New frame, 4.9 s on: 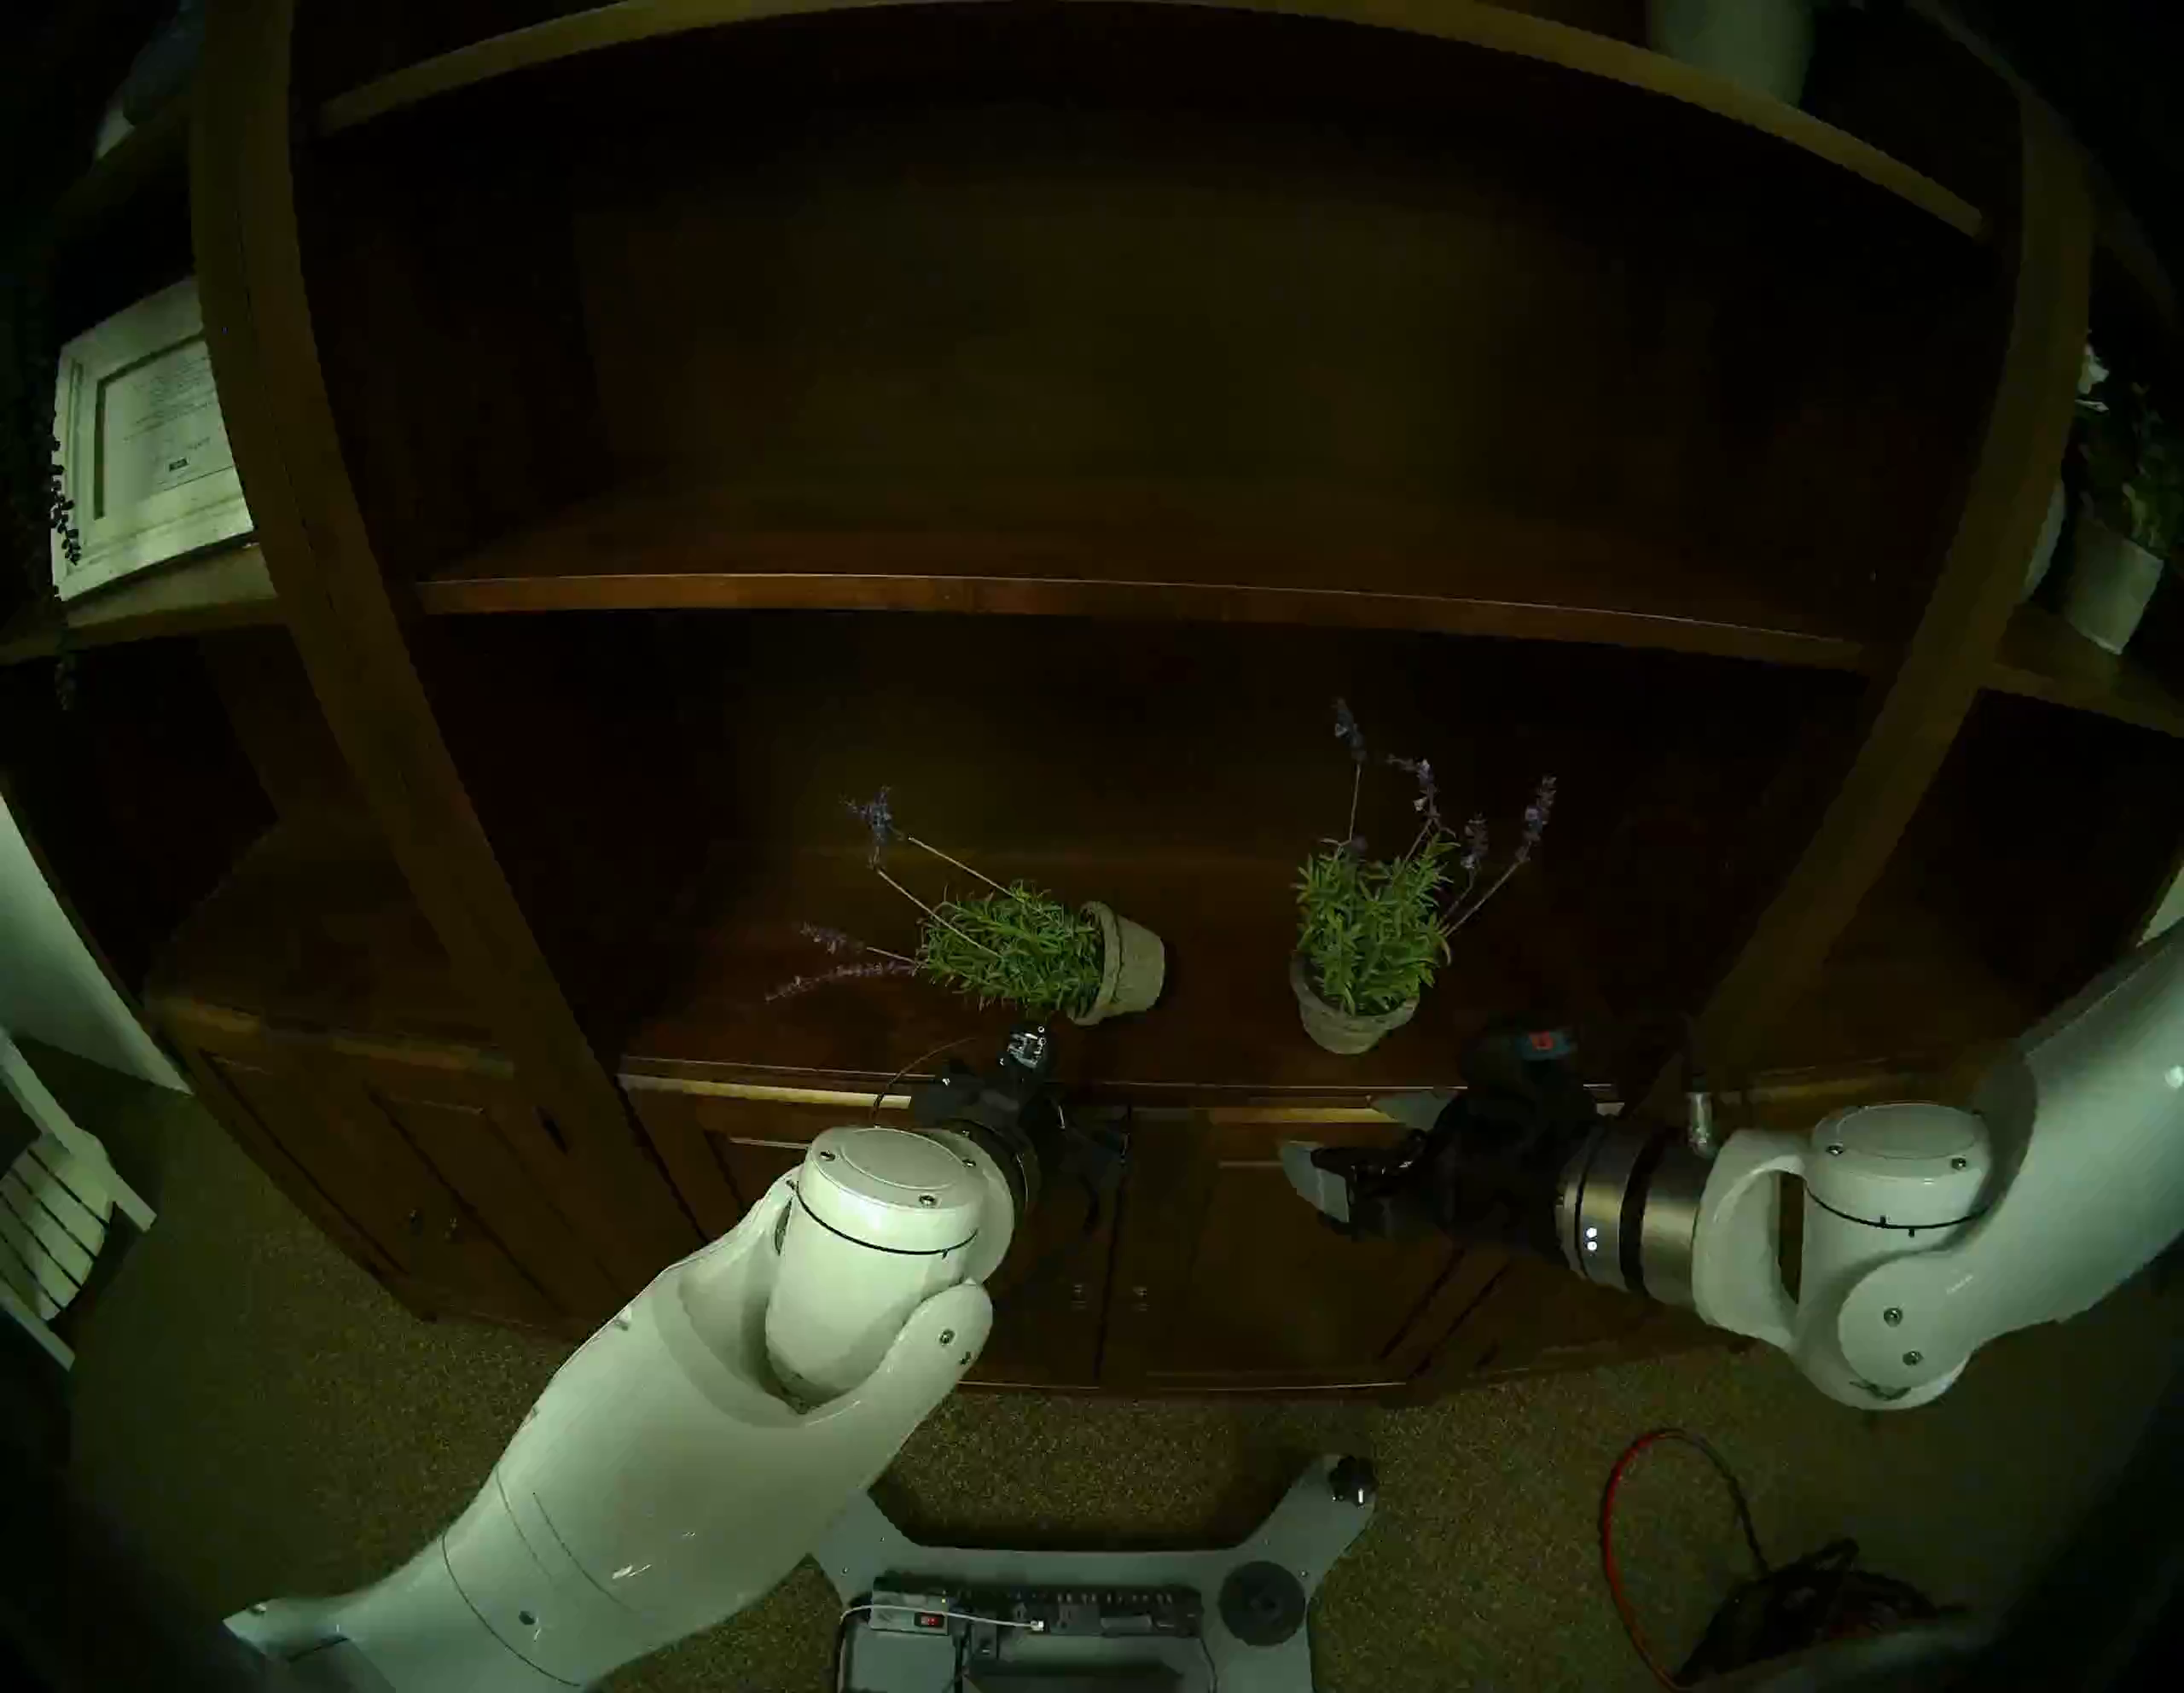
robot's left gripper: [994, 1086]/[1093, 1123] [995, 1085]/[1095, 1122] [996, 1083]/[1095, 1120] [997, 1079]/[1097, 1116] [998, 1073]/[1098, 1110] [998, 1071]/[1098, 1108] [998, 1070]/[1099, 1107] [996, 1043]/[1098, 1074] [998, 1017]/[1100, 1040] [1002, 1017]/[1101, 1034] [1006, 1002]/[1104, 1015]
robot's right gripper: [1416, 1127]/[1328, 1169] [1411, 1182]/[1335, 1243] [1424, 1223]/[1365, 1307] [1471, 1200]/[1426, 1300] [1535, 1188]/[1493, 1295] [1556, 1229]/[1521, 1349] [1542, 1226]/[1512, 1357] [1550, 1231]/[1520, 1364] stops

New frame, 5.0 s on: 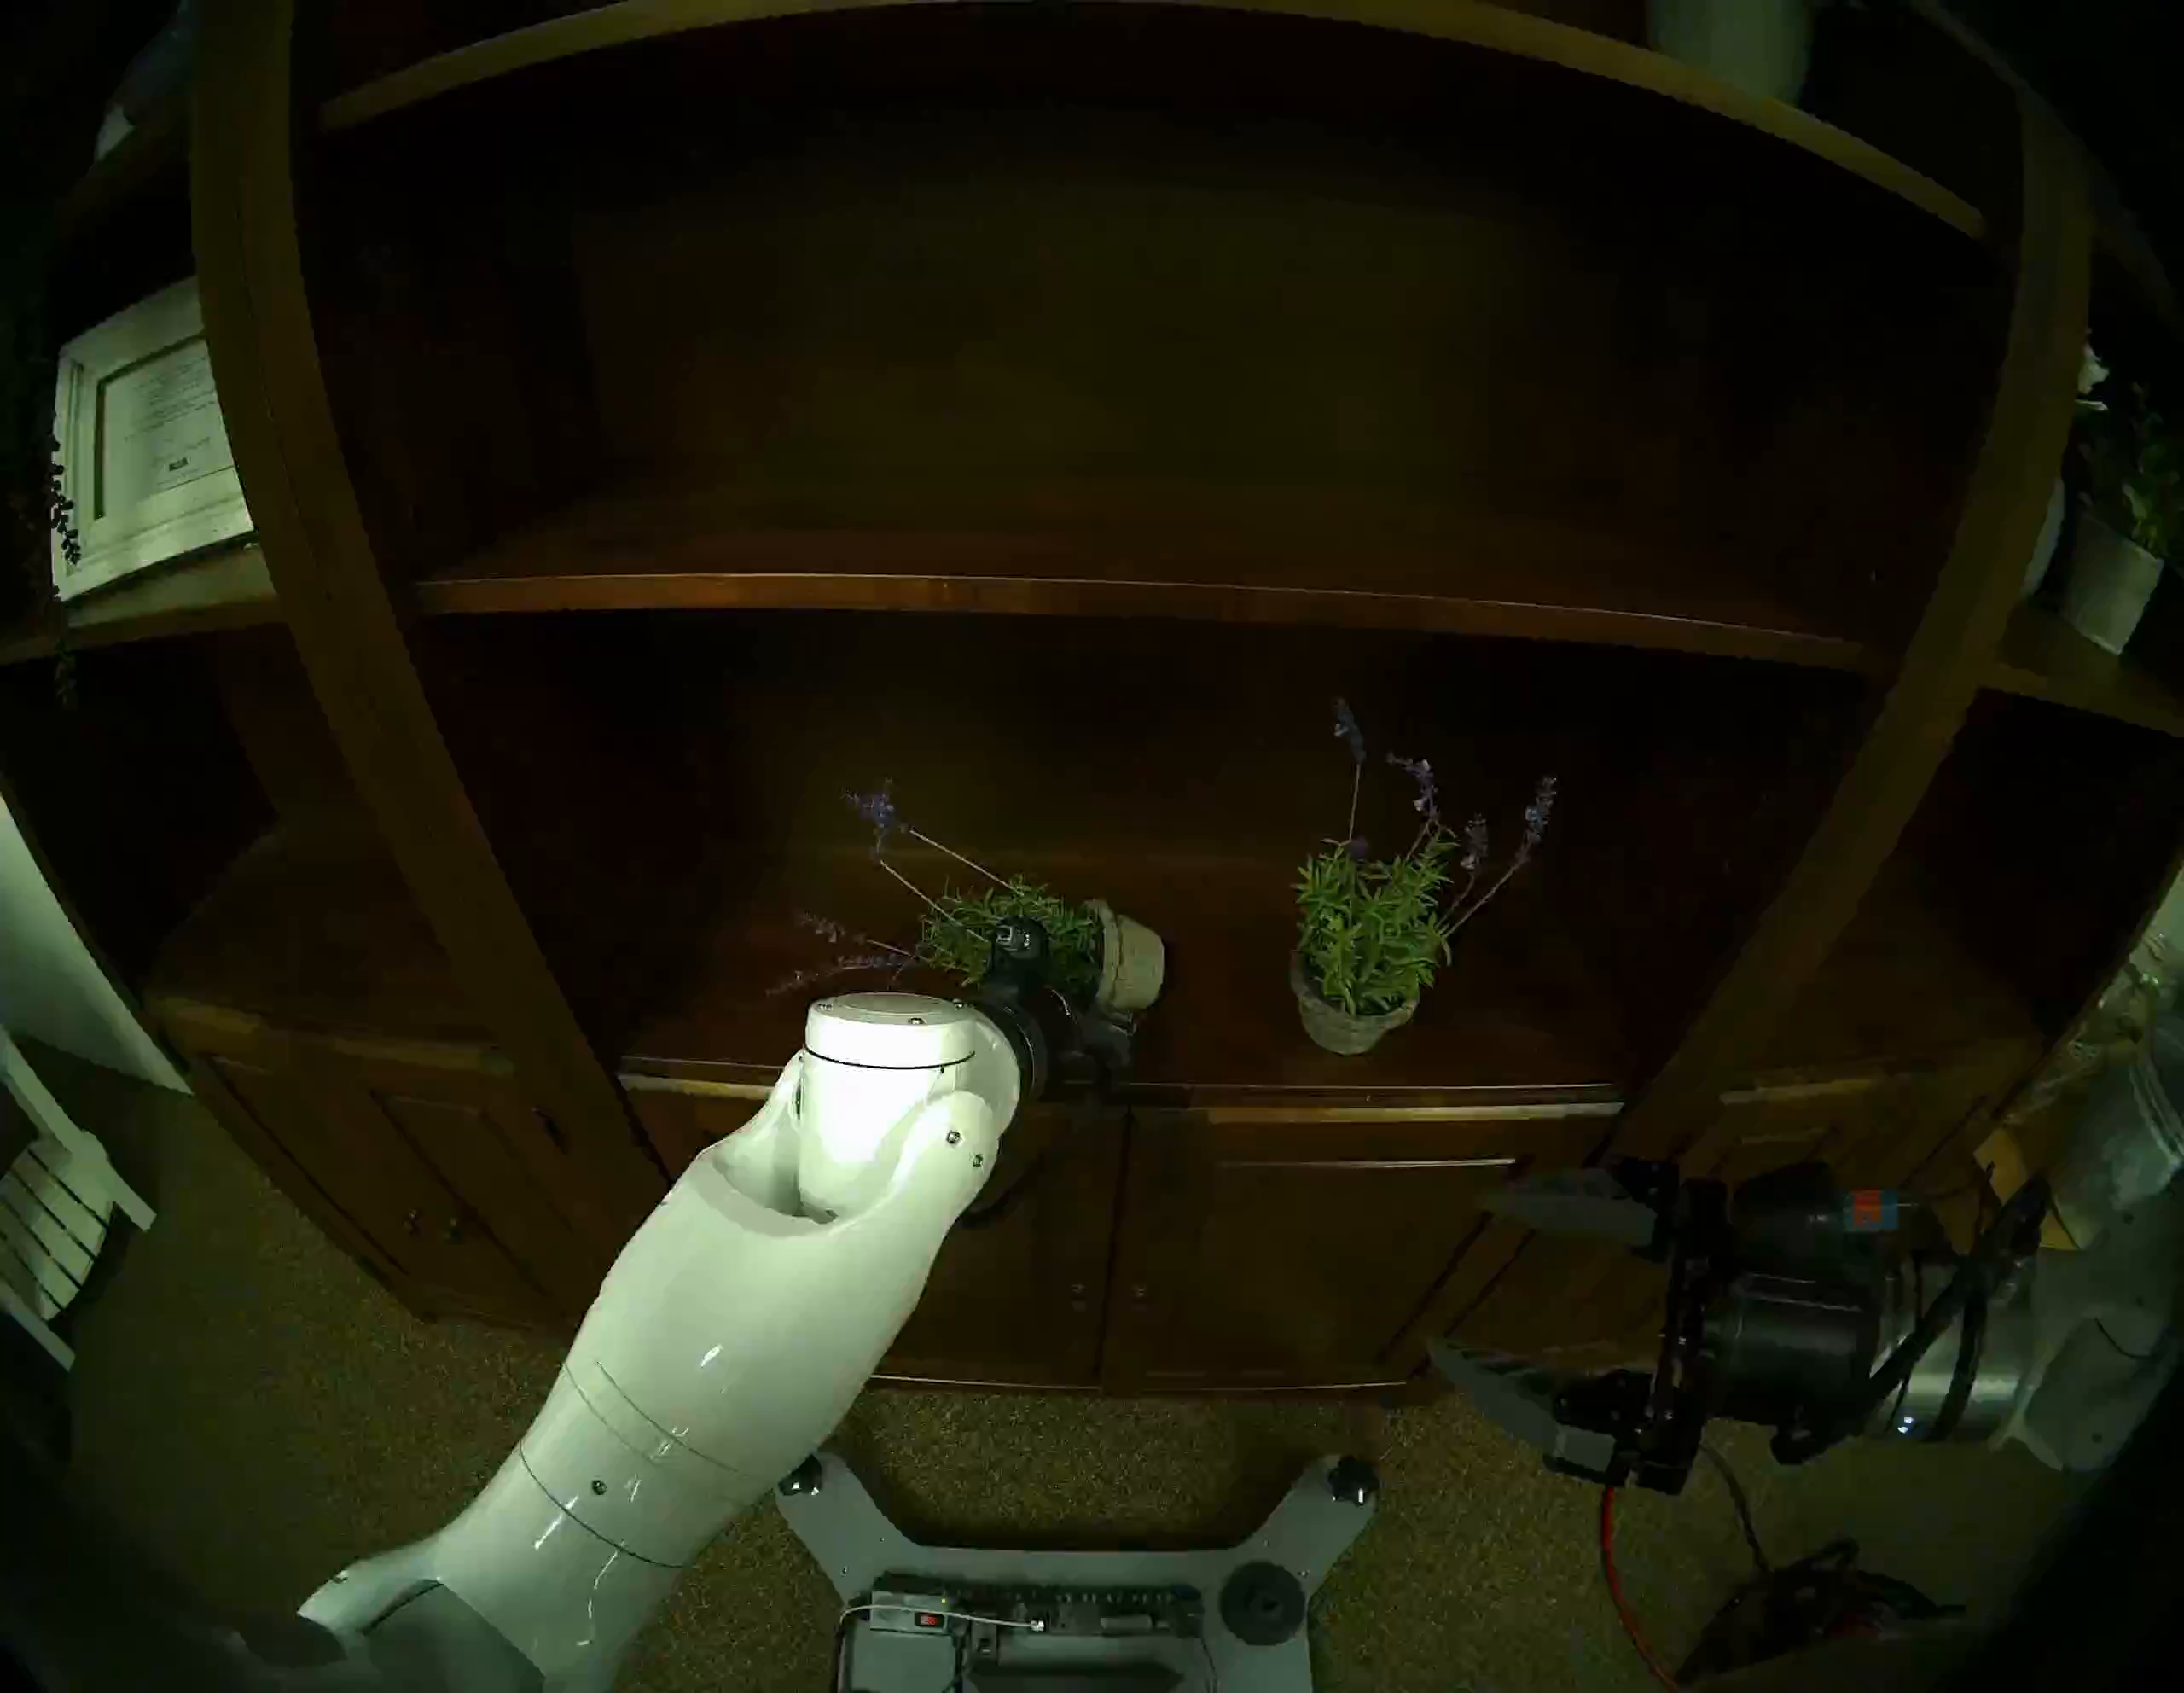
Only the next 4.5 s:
artificial lavender plant in gray pot: [1024, 939] [1027, 898] stops
robot's left gripper: [1006, 1002]/[1104, 1015] [995, 961]/[1092, 969] [1022, 968]/[1057, 971] [1033, 972]/[1037, 972] [1047, 924]/[1051, 925] [991, 927]/[1096, 940] [1004, 921]/[1113, 930] [1004, 926]/[1113, 937] stops

